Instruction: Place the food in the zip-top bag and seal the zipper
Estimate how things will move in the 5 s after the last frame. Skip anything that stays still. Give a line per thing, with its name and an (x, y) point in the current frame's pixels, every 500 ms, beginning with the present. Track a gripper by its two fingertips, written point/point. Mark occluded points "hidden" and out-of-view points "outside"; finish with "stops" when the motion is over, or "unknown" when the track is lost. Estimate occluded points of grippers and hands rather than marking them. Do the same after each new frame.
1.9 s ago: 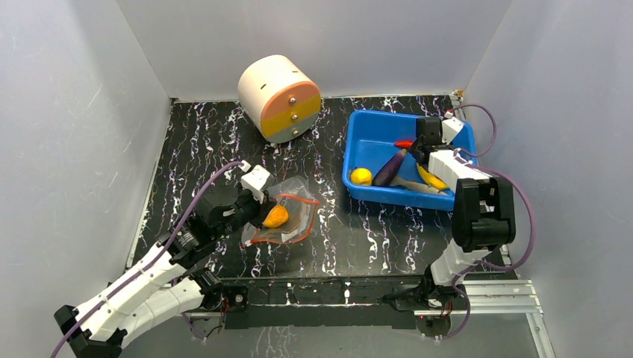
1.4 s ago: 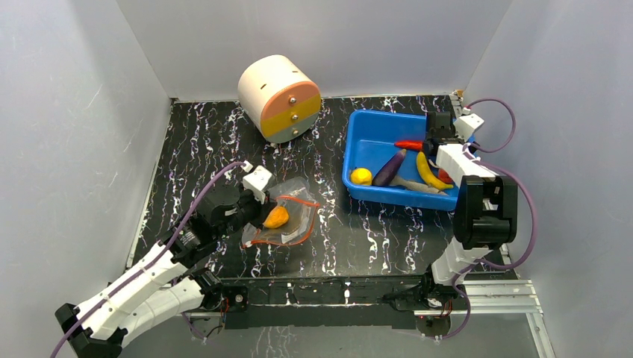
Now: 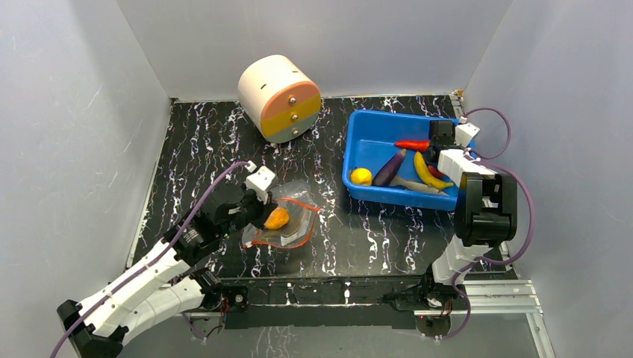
clear zip-top bag with orange zipper: (283, 216) (282, 215) (282, 215) (283, 214) (289, 207) (293, 203) (295, 203) (297, 203) (297, 204) (294, 204) (287, 200)
yellow-orange fruit: (276, 218) (276, 217) (276, 217) (276, 216) (279, 212) (282, 211) (285, 211) (291, 211) (294, 212) (292, 214) (289, 208)
peach: (436, 170) (431, 164) (427, 155) (420, 148) (386, 146) (348, 160) (315, 192) (311, 198) (308, 205) (304, 212) (296, 212)
robot's left gripper: (277, 203)/(277, 203) (276, 202)/(276, 202) (276, 202)/(276, 202) (278, 200)/(278, 200) (290, 193)/(290, 193) (294, 189)/(294, 189) (294, 187)/(294, 187) (295, 187)/(295, 187) (295, 188)/(295, 188) (283, 185)/(283, 185) (272, 177)/(272, 177)
robot's right gripper: (439, 160)/(449, 167) (432, 154)/(444, 160) (430, 146)/(441, 153) (418, 138)/(430, 144) (375, 139)/(388, 142) (338, 153)/(350, 152) (312, 191)/(322, 188) (308, 195)/(319, 192) (304, 196)/(324, 188) (302, 184)/(320, 176) (352, 135)/(371, 136)

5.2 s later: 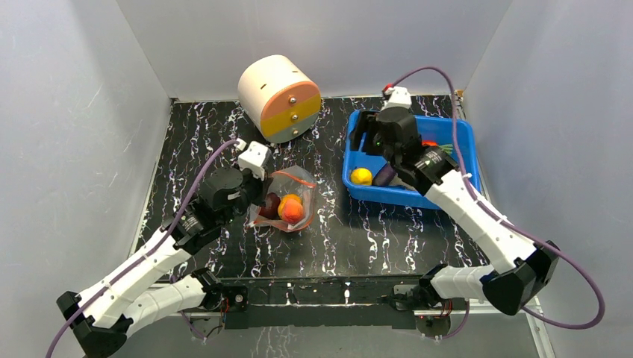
clear zip-top bag with orange zipper: (284, 199) (281, 196) (277, 207) (275, 212) (275, 213) (275, 213) (278, 210) (286, 203) (286, 197) stops
peach: (293, 212) (287, 207) (281, 217) (279, 222) (279, 223) (279, 223) (278, 221) (277, 217) (280, 213) (282, 210) (286, 211)
brown and white mushroom: hidden hidden hidden hidden hidden hidden hidden (381, 142) (346, 159) (314, 174) (302, 186)
robot's left gripper: (272, 177)/(272, 177) (269, 179)/(269, 179) (268, 190)/(268, 190) (267, 190)/(267, 190) (266, 190)/(266, 190) (267, 191)/(267, 191) (269, 192)/(269, 192) (275, 192)/(275, 192) (280, 180)/(280, 180) (281, 174)/(281, 174) (285, 173)/(285, 173)
robot's right gripper: (351, 135)/(370, 136) (399, 136)/(418, 140) (413, 149)/(432, 153) (415, 156)/(432, 158) (424, 158)/(430, 159) (426, 155)/(428, 155) (422, 146)/(424, 146) (408, 129)/(410, 129) (355, 151)/(357, 151) (326, 172)/(328, 172) (309, 185)/(310, 185)

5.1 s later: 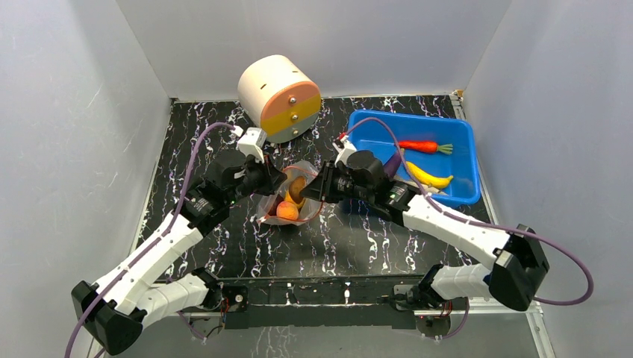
brown and white mushroom: (300, 189) (305, 185) (306, 188) hidden (299, 200) stops
robot's left gripper: (285, 175)/(285, 175) (283, 177)/(283, 177) (282, 177)/(282, 177) (280, 180)/(280, 180) (276, 184)/(276, 184) (275, 189)/(275, 189) stops
robot's right gripper: (301, 193)/(302, 193) (304, 190)/(306, 190) (302, 194)/(305, 193) (290, 189)/(305, 185) (312, 166)/(327, 163) (370, 137)/(384, 140) (419, 135)/(429, 142) (432, 144)/(439, 155) (431, 138)/(437, 153) (431, 140)/(435, 155) (433, 146)/(435, 156)

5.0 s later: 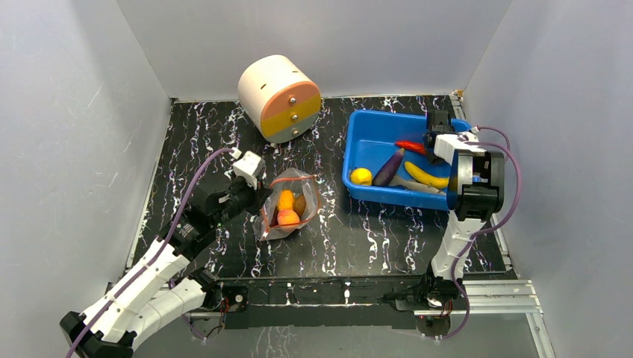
yellow-orange fruit: (286, 202) (286, 202) (286, 202) (286, 202) (288, 201) (293, 197) (297, 199) (301, 202) (307, 197) (305, 201) (302, 205)
dark purple plum: (273, 216) (273, 216) (273, 216) (273, 216) (274, 215) (276, 210) (278, 212) (282, 214) stops
brown and white mushroom: (299, 205) (299, 205) (299, 205) (299, 205) (301, 205) (305, 202) (309, 205) (313, 209) hidden hidden hidden
carrot with green top: (421, 149) (421, 151) (426, 145) (428, 132) (411, 137) (366, 143) (331, 167) (303, 193) (306, 209) (302, 219) (298, 226)
robot's left gripper: (272, 188)/(272, 188) (272, 188)/(272, 188) (272, 189)/(272, 189) (272, 189)/(272, 189) (277, 186)/(277, 186) (282, 176)/(282, 176) (283, 177)/(283, 177) (284, 179)/(284, 179) (285, 182)/(285, 182) stops
robot's right gripper: (432, 145)/(435, 157) (433, 148)/(436, 156) (439, 139)/(444, 147) (443, 125)/(450, 133) (418, 119)/(426, 124) (363, 126)/(372, 127) (327, 153)/(335, 148) (295, 183)/(300, 172) (300, 208)/(299, 195) (304, 218)/(299, 204) (302, 211)/(300, 189)

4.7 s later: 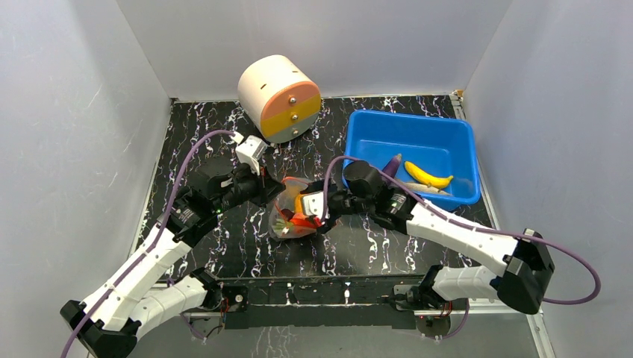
clear zip-top bag with orange zipper: (299, 209) (297, 212) (295, 216) (296, 222) (294, 219) (287, 205) (283, 196) stops
yellow-orange fruit: (303, 204) (302, 206) (302, 209) (303, 213) (303, 213) (297, 202) (291, 191) (290, 190) stops
peach: (300, 222) (299, 225) (298, 227) (298, 230) (297, 229) (294, 219) (289, 209) stops
dark purple plum: (284, 218) (282, 218) (280, 218) (283, 223) (283, 221) (279, 209) (274, 202) stops
brown and white mushroom: hidden hidden (311, 220) (312, 225) (311, 223) (305, 210) (301, 199) stops
carrot with green top: (299, 222) (297, 227) (296, 232) (296, 237) (292, 234) (283, 221) (280, 210) stops
robot's left gripper: (285, 185)/(285, 185) (281, 188)/(281, 188) (281, 195)/(281, 195) (283, 204)/(283, 204) (277, 197)/(277, 197) (265, 177)/(265, 177) (269, 171)/(269, 171) (269, 171)/(269, 171) (268, 172)/(268, 172) (266, 175)/(266, 175) (275, 180)/(275, 180)
robot's right gripper: (303, 217)/(299, 195) (295, 180)/(306, 159) (335, 138)/(353, 134) (379, 132)/(399, 134) (384, 141)/(403, 144) (392, 148)/(411, 154) (390, 153)/(411, 161) (392, 153)/(406, 158) (392, 156)/(403, 159) (395, 152)/(401, 153) (400, 128)/(406, 130)

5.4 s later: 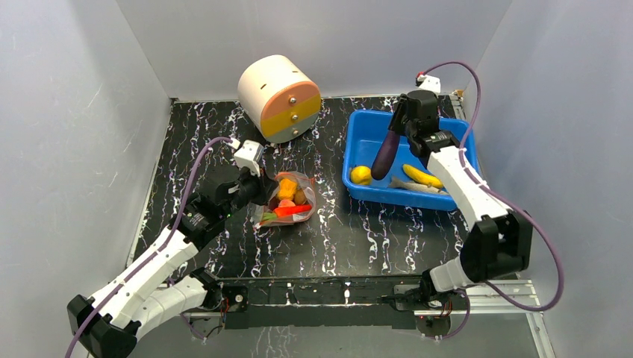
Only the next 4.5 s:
clear zip-top bag with orange zipper: (286, 200) (288, 202) (291, 207) (293, 212) (295, 215) (297, 218) (299, 217) (300, 215) (296, 216) (291, 210)
yellow-orange fruit: (287, 189) (288, 191) (292, 195) (295, 200) (297, 203) (300, 206) (302, 206) (303, 205) (301, 204) (299, 202)
peach: (286, 208) (287, 210) (289, 214) (291, 218) hidden hidden hidden hidden (297, 229) (295, 227)
carrot with green top: (287, 212) (288, 214) (290, 219) (292, 224) (294, 230) (296, 232) (297, 231) (297, 229) (296, 227) (294, 221)
purple eggplant: (387, 152) (362, 160) (339, 181) (322, 196) (305, 211) (302, 215) (303, 212) (303, 209) (291, 209) (288, 206)
robot's left gripper: (277, 181)/(277, 181) (280, 183)/(280, 183) (285, 187)/(285, 187) (289, 191)/(289, 191) (291, 194)/(291, 194) (294, 199)/(294, 199) (294, 199)/(294, 199) (293, 199)/(293, 199) (286, 193)/(286, 193) (270, 176)/(270, 176)
robot's right gripper: (394, 118)/(401, 120) (351, 122)/(357, 120) (316, 168)/(317, 160) (295, 214)/(292, 205) (285, 229)/(281, 221) (283, 227)/(279, 219) (289, 219)/(286, 212) (296, 224)/(290, 208) (289, 207)/(287, 188) (299, 160)/(311, 145)

